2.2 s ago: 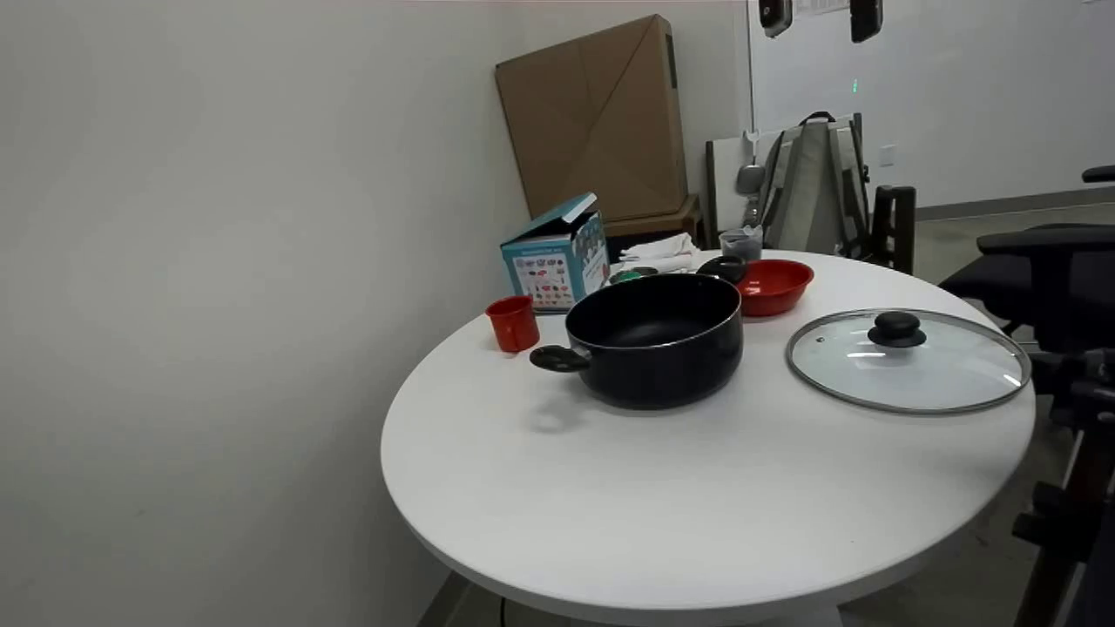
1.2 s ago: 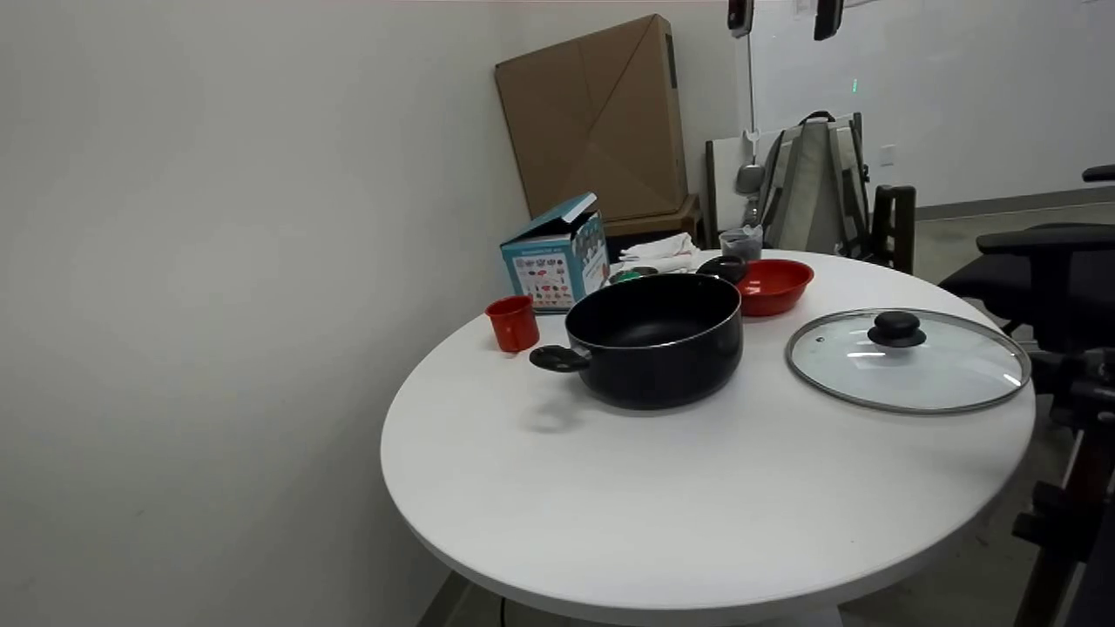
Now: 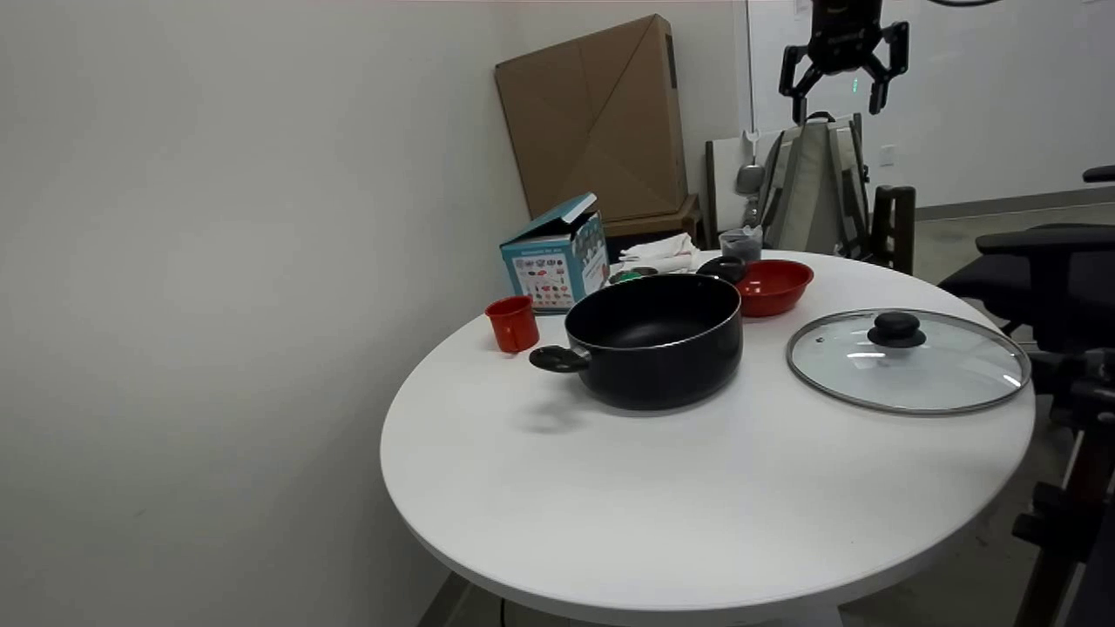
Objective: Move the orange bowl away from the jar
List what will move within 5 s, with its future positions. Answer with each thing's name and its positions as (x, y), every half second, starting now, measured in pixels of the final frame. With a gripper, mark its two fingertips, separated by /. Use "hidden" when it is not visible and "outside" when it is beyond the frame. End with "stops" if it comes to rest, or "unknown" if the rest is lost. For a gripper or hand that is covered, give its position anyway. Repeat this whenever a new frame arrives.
red-orange plastic bowl: (767, 287) (767, 287) (767, 287) (767, 287) (761, 286) (741, 280) (720, 275) (698, 249) (673, 201) (665, 180) (674, 192)
black two-handled pot: (653, 338) (653, 338) (653, 338) (653, 338) (653, 338) (651, 339) (649, 339) (642, 344) (628, 354) (620, 359) (620, 359)
gripper: (871, 115)/(804, 128) (835, 192)/(773, 207) (822, 215)/(765, 230) (826, 244)/(770, 256) (824, 278)/(772, 288) (806, 287)/(785, 291) (771, 276)/(766, 277) (732, 254)/(728, 255) (704, 185)/(700, 186) (707, 172)/(703, 173) (730, 196)/(725, 196)

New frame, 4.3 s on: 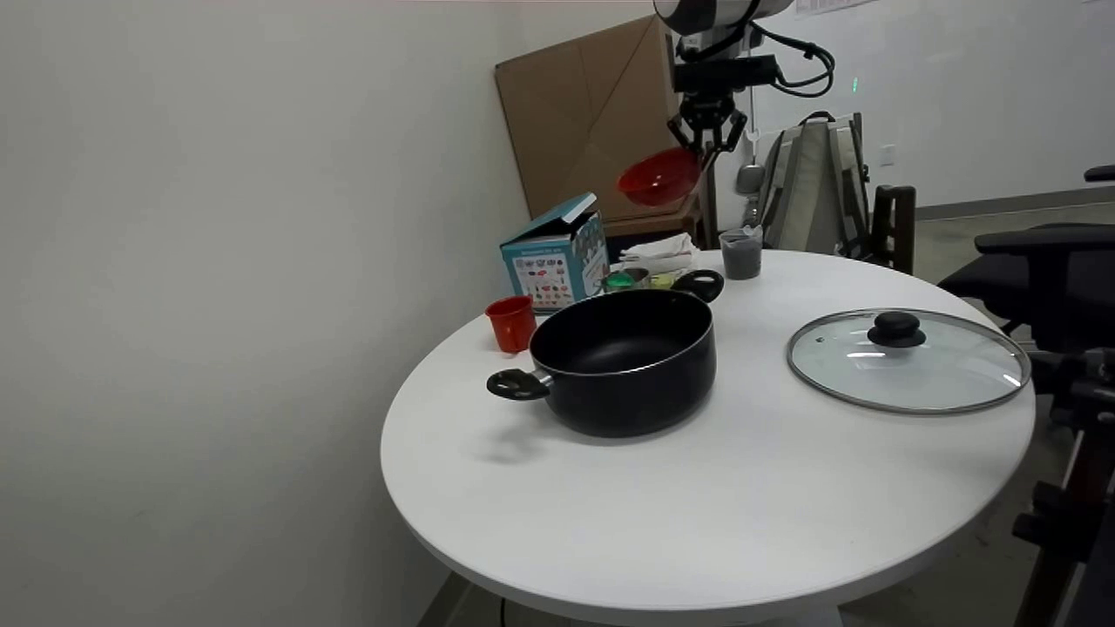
red-orange plastic bowl: (660, 176) (670, 186) (679, 200) (673, 203) (604, 171) (525, 201) (526, 250) (612, 239) (695, 246) (729, 270) (747, 297)
gripper: (705, 173)/(700, 174) (716, 181)/(711, 181) (741, 207)/(736, 207) (727, 201)/(722, 201) (653, 161)/(648, 161) (578, 190)/(572, 190) (597, 243)/(590, 243) (685, 221)/(677, 222) (761, 224)/(754, 225) (825, 252)/(818, 253) (843, 268)/(837, 269)

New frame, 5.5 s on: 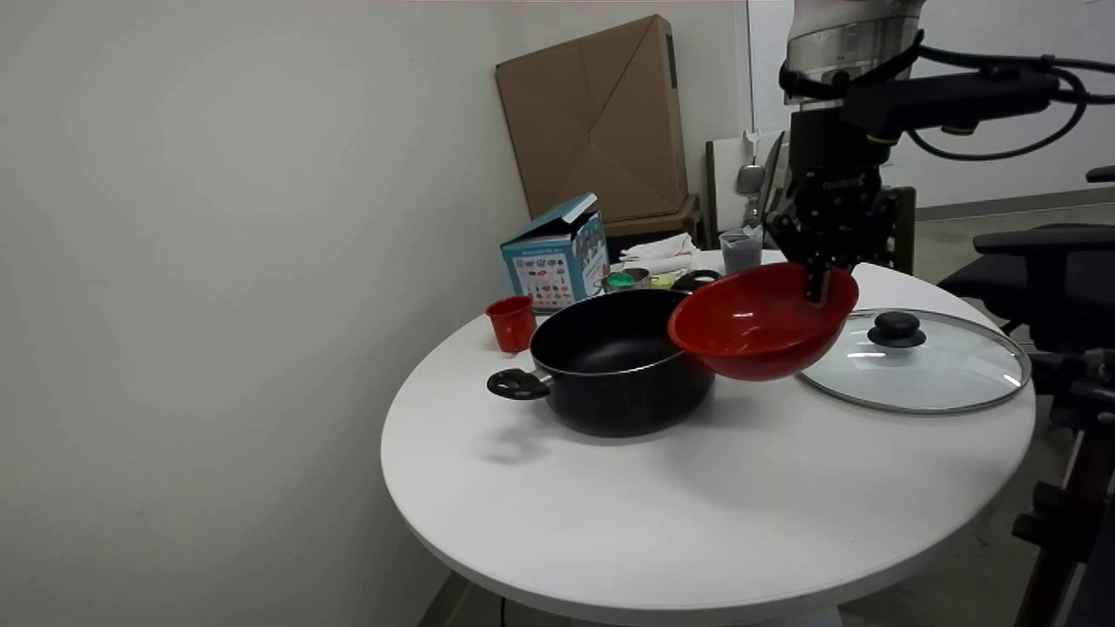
red-orange plastic bowl: (763, 322) (764, 367) (781, 390) (800, 406) (812, 421) (818, 425) stops
gripper: (824, 304)/(817, 305) (823, 354)/(816, 355) (842, 376)/(835, 378) (860, 394)/(853, 395) (869, 412)/(863, 413) (869, 413)/(857, 416) (895, 409)/(847, 421) (882, 381)/(817, 395) (851, 346)/(783, 357) (779, 270)/(706, 276) (750, 136)/(679, 142)

